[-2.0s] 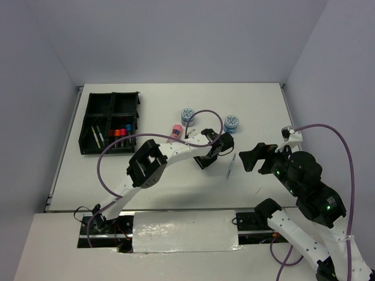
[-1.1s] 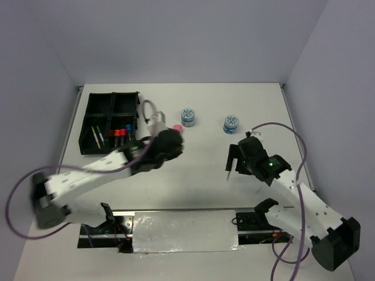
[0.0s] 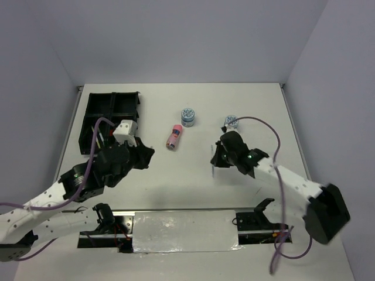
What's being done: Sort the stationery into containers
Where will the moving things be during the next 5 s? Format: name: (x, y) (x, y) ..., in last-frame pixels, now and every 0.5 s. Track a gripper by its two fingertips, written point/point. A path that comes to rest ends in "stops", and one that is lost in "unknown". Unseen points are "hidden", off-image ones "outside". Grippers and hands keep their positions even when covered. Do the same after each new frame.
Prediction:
blue pen: (213, 161) (199, 168) (192, 168) (191, 165) (190, 162) (189, 161) (189, 160) (189, 160) (188, 159) (188, 158) (188, 155)
clear pen cap: (152, 149) (175, 129) (183, 125) (185, 132) stops
robot's left gripper: (152, 149)/(155, 150) (183, 120)/(184, 121) (182, 128)/(182, 129) (185, 132)/(186, 133) (186, 133)/(187, 134) (185, 133)/(186, 134) (184, 133)/(185, 134) (183, 132)/(184, 133) (182, 131)/(184, 132) (183, 131)/(184, 132) (184, 133)/(185, 134)
robot's right gripper: (213, 161)/(213, 161) (195, 169)/(195, 169) (191, 166)/(191, 166) (189, 163)/(189, 163) (189, 161)/(189, 161) (188, 161)/(188, 161) (188, 160)/(188, 160) (187, 160)/(187, 160) (187, 159)/(187, 159) (187, 158)/(187, 158) (186, 154)/(186, 154)

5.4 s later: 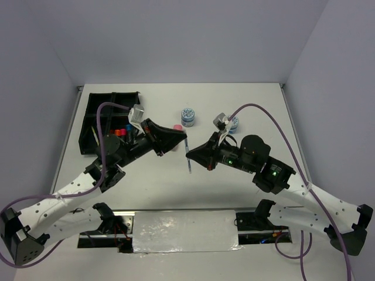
blue pen: (187, 152) (185, 149) (184, 150) (180, 149) (181, 148) (181, 149) (178, 148) (173, 150) (162, 148) (134, 130) (105, 118)
clear pen cap: (185, 134) (182, 133) (182, 134) (178, 133) (178, 132) (178, 134) (174, 133) (168, 135) hidden hidden hidden
robot's left gripper: (185, 134)/(186, 135) (182, 136)/(186, 140) (189, 143)/(189, 144) (182, 133)/(189, 149) (176, 119)/(184, 129) (182, 124)/(185, 127) (181, 123)/(181, 124) (170, 122)/(171, 122) (163, 127)/(175, 133) (174, 134)/(175, 135) (97, 109)/(98, 109)
robot's right gripper: (186, 152)/(186, 152) (184, 149)/(184, 149) (179, 151)/(183, 145) (176, 151)/(176, 150) (175, 150)/(176, 149) (176, 151)/(176, 150) (175, 146)/(176, 145) (167, 146)/(168, 144) (164, 153)/(165, 151) (161, 151)/(168, 142) (195, 148)/(208, 145)

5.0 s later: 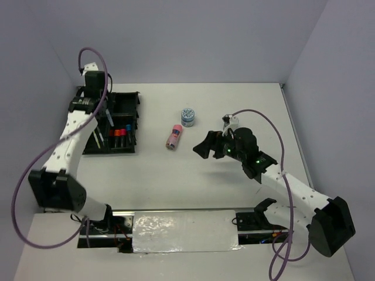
blue pen: (108, 115) (94, 131) (97, 134) (100, 136) stops
pink-capped tube: (174, 137) (174, 137) (174, 137) (174, 137) (174, 137) (171, 136) (168, 134) (121, 105) (100, 97) (102, 102) (105, 105)
robot's left gripper: (104, 102)/(104, 102) (92, 127)/(92, 127) (81, 129)/(95, 121) (135, 105)/(156, 103) (166, 136)/(182, 142) (167, 136)/(177, 139) (164, 138)/(175, 141) (110, 99)/(123, 97) (91, 99)/(103, 97) (90, 99)/(107, 95) (141, 78)/(161, 79)
robot's right gripper: (194, 148)/(208, 146) (197, 152)/(209, 146) (200, 156)/(211, 147) (205, 153)/(219, 147) (212, 161)/(226, 155) (211, 162)/(225, 156) (212, 162)/(226, 155) (211, 162)/(225, 154) (208, 164)/(220, 156) (205, 163)/(218, 155) (217, 151)/(234, 149)

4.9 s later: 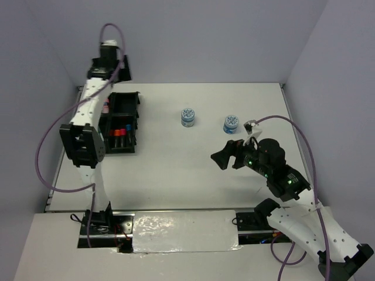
pale blue jar with patterned lid: (187, 117) (187, 117) (187, 117) (184, 114) (182, 114) (181, 113) (179, 113) (178, 112) (178, 112) (158, 93) (115, 81)
robot's left gripper: (109, 79)/(128, 77) (182, 103)/(199, 110) (181, 109)/(198, 116) (180, 107)/(194, 113) (176, 106)/(193, 113) (173, 106)/(190, 112) (170, 104)/(186, 110) (168, 101)/(185, 107) (171, 109)/(184, 114) (147, 88)/(162, 89) (106, 81)/(121, 77)
robot's right gripper: (212, 154)/(228, 150) (226, 153)/(245, 151) (223, 156)/(241, 154) (222, 157)/(240, 154) (221, 158)/(239, 154) (219, 158)/(236, 154) (216, 158)/(233, 154) (215, 158)/(232, 154) (215, 158)/(231, 155) (214, 158)/(231, 154) (212, 157)/(228, 153)

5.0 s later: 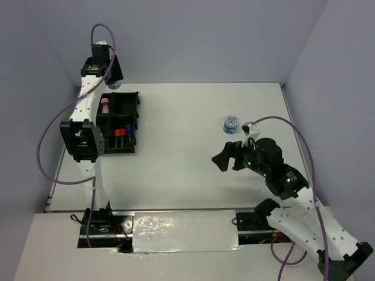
pale blue jar with patterned lid: (114, 80) (125, 89) (126, 95) (126, 99) stops
blue jar with patterned lid: (231, 124) (231, 124) (231, 124) (231, 124) (231, 124) (231, 124) (231, 124) (228, 126) (161, 96) (117, 84) (123, 100)
robot's left gripper: (104, 80)/(119, 77) (116, 89)/(131, 86) (117, 93)/(131, 90) (115, 92)/(133, 89) (164, 82)/(183, 84) (224, 117)/(239, 127) (226, 113)/(241, 122) (227, 118)/(238, 125) (175, 82)/(191, 84) (108, 90)/(123, 86) (114, 98)/(128, 94)
robot's right gripper: (212, 158)/(229, 153) (210, 157)/(227, 153) (209, 156)/(226, 152) (209, 157)/(225, 152) (226, 145)/(246, 149) (240, 153)/(258, 153) (239, 163)/(256, 158) (240, 164)/(256, 158) (235, 161)/(252, 155) (229, 158)/(246, 152) (228, 159)/(245, 153)

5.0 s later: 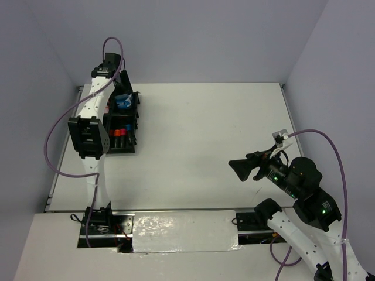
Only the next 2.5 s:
blue jar with patterned lid: (123, 100) (124, 103) (124, 107) stops
robot's left gripper: (114, 98)/(129, 93) (115, 101)/(129, 97) (115, 105)/(130, 101) (106, 82)/(125, 75) (72, 126)/(98, 118) (66, 170)/(91, 162)
robot's right gripper: (228, 159)/(245, 153) (228, 158)/(245, 152) (228, 158)/(244, 152) (228, 155)/(246, 149) (251, 136)/(274, 134) (277, 149)/(301, 147)

